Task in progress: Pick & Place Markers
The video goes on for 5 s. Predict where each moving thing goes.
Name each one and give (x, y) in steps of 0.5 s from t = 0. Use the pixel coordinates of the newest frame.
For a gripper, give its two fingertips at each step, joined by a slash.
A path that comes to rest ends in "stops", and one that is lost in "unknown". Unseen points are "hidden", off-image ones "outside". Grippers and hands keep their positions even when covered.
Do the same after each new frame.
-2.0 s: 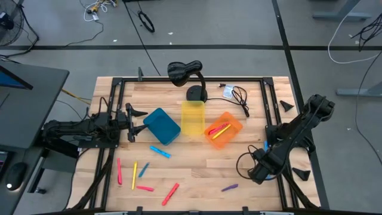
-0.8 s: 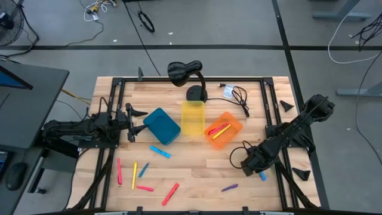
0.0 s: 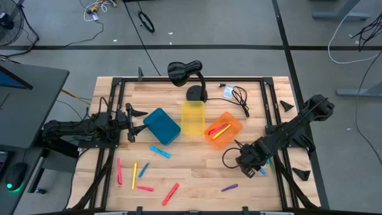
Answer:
blue marker: (258, 167) (250, 161) hidden hidden hidden hidden hidden hidden hidden hidden hidden
robot's right gripper: (256, 168)/(257, 167) (249, 162)/(250, 161) (245, 154)/(245, 152) (243, 147)/(242, 146) (238, 141)/(237, 141) (222, 136)/(221, 135) (202, 123)/(201, 122) (192, 113)/(190, 113) (189, 113)/(187, 113) (189, 116)/(188, 116) (189, 118)/(184, 117)

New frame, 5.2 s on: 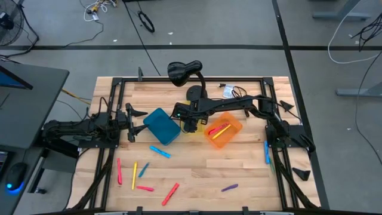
robot's right gripper: (189, 118)/(184, 117) (189, 114)/(185, 111) (193, 113)/(192, 108) (202, 115)/(204, 110) (222, 124)/(226, 120) (236, 130)/(241, 128) (241, 138)/(246, 136) (246, 147)/(252, 145) (257, 150)/(262, 149) (259, 153)/(264, 152) (262, 155)/(267, 155)

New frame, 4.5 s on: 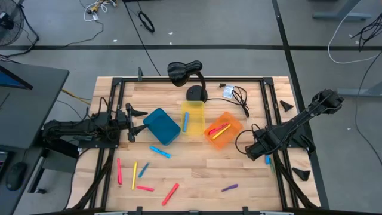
blue marker: (267, 152) (267, 152) (267, 152) (265, 152) (263, 151) (261, 151) (254, 151) (240, 145) (225, 139) (213, 131) (201, 122)
robot's right gripper: (259, 153)/(264, 152) (262, 155)/(267, 155) (264, 155)/(269, 155) (264, 155)/(266, 155) (261, 154)/(263, 154) (259, 155)/(261, 155) (256, 155)/(257, 155) (244, 150)/(246, 150) (226, 143)/(227, 144) (211, 134)/(213, 135) (199, 125)/(201, 125)

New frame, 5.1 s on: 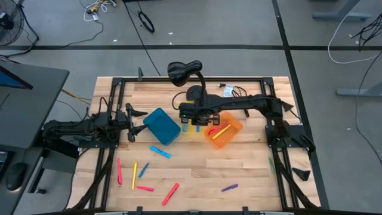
blue marker: (198, 121) (191, 116) (191, 117) (191, 117) (191, 118) (188, 121) stops
robot's right gripper: (197, 123)/(198, 123) (189, 118)/(191, 118) (189, 118)/(190, 118) (190, 120)/(192, 120) (189, 121)/(191, 121) (187, 121)/(191, 122) (189, 121)/(193, 121) (191, 124)/(195, 124) (190, 135)/(194, 133) (197, 138)/(202, 136) (220, 145)/(225, 144)

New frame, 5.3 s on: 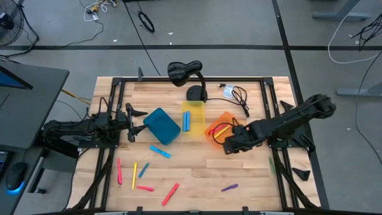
green marker: (272, 165) (272, 165) (272, 165) (272, 165) (272, 165) (271, 165) (270, 165) (263, 169) (255, 172) (249, 174) (248, 174)
robot's right gripper: (233, 150)/(238, 149) (250, 156)/(255, 155) (261, 161)/(266, 159) (265, 161)/(270, 160) (266, 160)/(271, 160) (268, 162)/(272, 161) (267, 162)/(269, 162) (248, 169)/(250, 169) (246, 168)/(248, 168) stops

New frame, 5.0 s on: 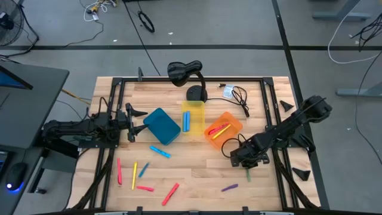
green marker: (248, 174) (242, 170) (236, 173) (214, 159) (199, 147) (193, 138) (188, 129) (187, 121) (186, 118) (187, 119) (188, 122)
robot's left gripper: (148, 113)/(149, 124) (148, 113)/(149, 124) (148, 113)/(149, 124) (148, 113)/(149, 124) (148, 113)/(150, 124) (148, 112)/(150, 124) (146, 112)/(147, 123) (150, 108)/(148, 120) (168, 110)/(165, 122) (187, 113)/(187, 125) (193, 120)/(193, 132)
robot's right gripper: (245, 167)/(246, 167) (239, 165)/(240, 165) (232, 168)/(232, 167) (211, 157)/(211, 156) (197, 142)/(197, 141) (189, 131)/(190, 130) (187, 122)/(187, 121) (187, 118)/(187, 117) (187, 112)/(187, 111) (188, 120)/(188, 119) (188, 120)/(188, 119)

